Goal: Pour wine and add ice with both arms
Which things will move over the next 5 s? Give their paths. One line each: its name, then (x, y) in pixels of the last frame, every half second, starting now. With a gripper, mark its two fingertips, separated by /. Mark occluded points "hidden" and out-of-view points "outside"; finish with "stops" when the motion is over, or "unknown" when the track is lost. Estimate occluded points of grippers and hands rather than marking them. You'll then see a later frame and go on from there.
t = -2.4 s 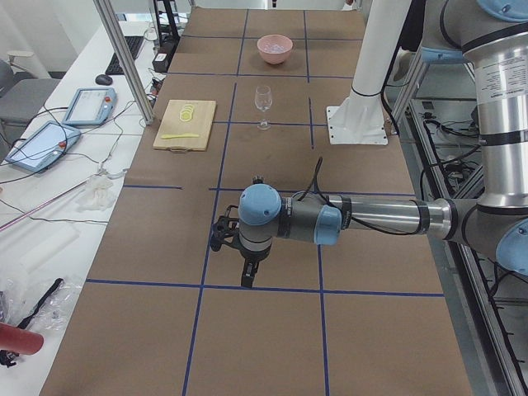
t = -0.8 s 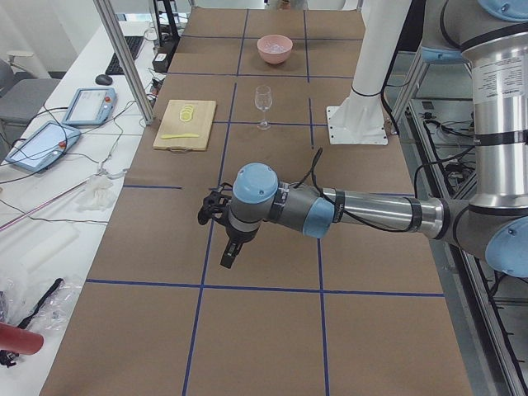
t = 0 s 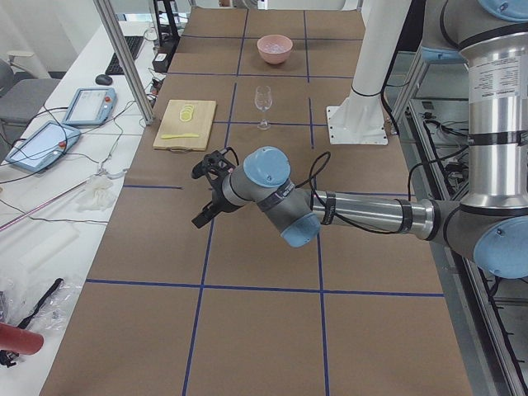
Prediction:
robot's left gripper: (197, 220)/(219, 201) (203, 176)/(222, 159) (221, 161)/(236, 143) (235, 167)/(247, 149) (247, 179)/(254, 161) (251, 185)/(256, 167) (252, 191)/(257, 173) (253, 196)/(259, 180) (254, 195)/(257, 186) stops

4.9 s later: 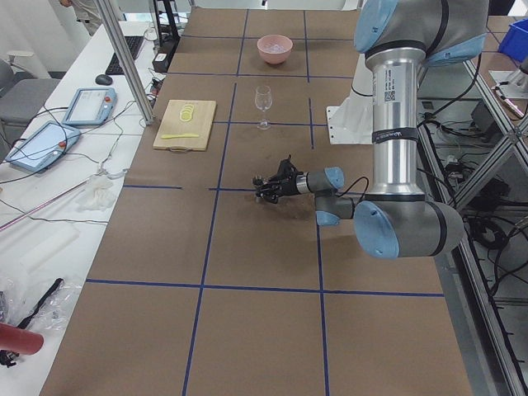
steel jigger: (258, 189) (258, 189) (258, 189) (257, 188) (257, 187) (253, 179) (249, 169) (244, 160) (239, 136) (233, 111) (237, 103)
robot's left gripper: (256, 195)/(259, 188) (256, 195)/(258, 188) (256, 194)/(258, 188) (256, 194)/(258, 189) (256, 191)/(257, 187) (255, 185)/(256, 181) (251, 179)/(253, 176) (243, 164)/(245, 162) (236, 142)/(239, 140) (232, 115)/(234, 114) (233, 105)/(235, 104)

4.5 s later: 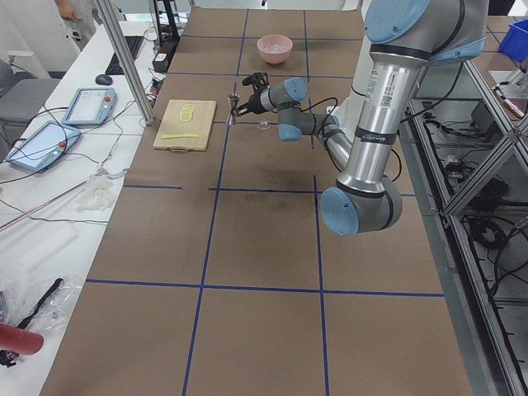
steel jigger: (233, 110) (237, 102) (242, 95) (245, 90) (248, 87) (248, 87) (248, 87) (249, 85) (250, 82) stops
robot's left gripper: (232, 115)/(234, 113) (233, 105)/(236, 104) (242, 98)/(244, 98) (244, 93)/(247, 94) (246, 90)/(248, 92) (244, 89)/(246, 92) (245, 88)/(246, 91) (247, 86)/(249, 89) (247, 84)/(249, 87) (247, 78)/(249, 81) (250, 79)/(252, 81)

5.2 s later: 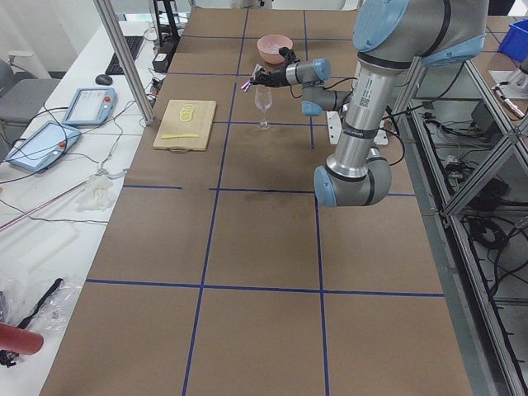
steel jigger: (252, 78) (250, 95) (249, 116) (252, 148) (255, 178) (257, 184) (259, 189) (260, 190) (261, 190) (262, 189) (265, 188)
robot's left gripper: (250, 82)/(253, 83) (248, 95)/(251, 95) (247, 122)/(249, 121) (251, 160)/(254, 159) (255, 184)/(257, 181) (261, 192)/(262, 189) (261, 194)/(262, 191) (261, 196)/(263, 193) (261, 195)/(263, 192) (262, 193)/(263, 190) (265, 193)/(266, 189)

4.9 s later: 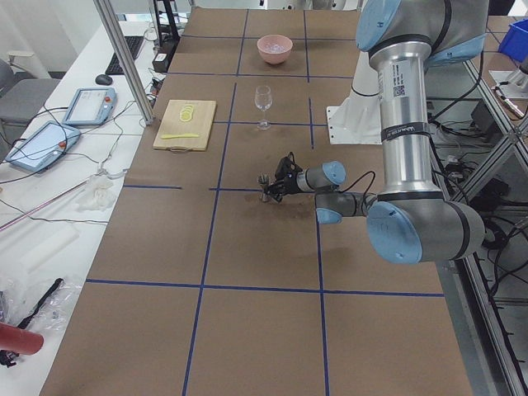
robot's left gripper: (265, 193)/(266, 189) (265, 193)/(267, 188) (259, 195)/(265, 178) (251, 185)/(257, 166) (245, 175)/(254, 157) (211, 194)/(227, 180) (176, 229)/(197, 213) (217, 275)/(230, 249) (250, 273)/(255, 244) (250, 272)/(258, 243) (248, 269)/(257, 241)
robot's right gripper: (261, 8)/(260, 3) (261, 8)/(260, 3) (261, 8)/(260, 3) (261, 8)/(259, 3) (261, 8)/(259, 3) (260, 8)/(258, 3) (260, 8)/(258, 3) (260, 8)/(258, 3) (261, 11)/(259, 7) (264, 21)/(262, 17) (269, 35)/(267, 29)

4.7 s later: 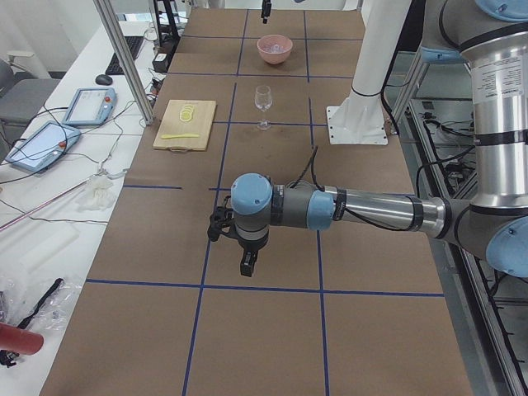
clear ice cube: (276, 48) (276, 48) (276, 48) (276, 48) (274, 46) (273, 45) (271, 43) (268, 51) (266, 61) (268, 75) (268, 84)
robot's right gripper: (265, 26)/(263, 21) (271, 38)/(269, 33) (275, 45)/(272, 41) (276, 49)/(274, 44) (278, 51)/(275, 47) (277, 51)/(275, 49) (273, 46)/(271, 45) (265, 48)/(264, 46) (267, 63)/(266, 60) (268, 77)/(267, 75) (269, 84)/(269, 82)

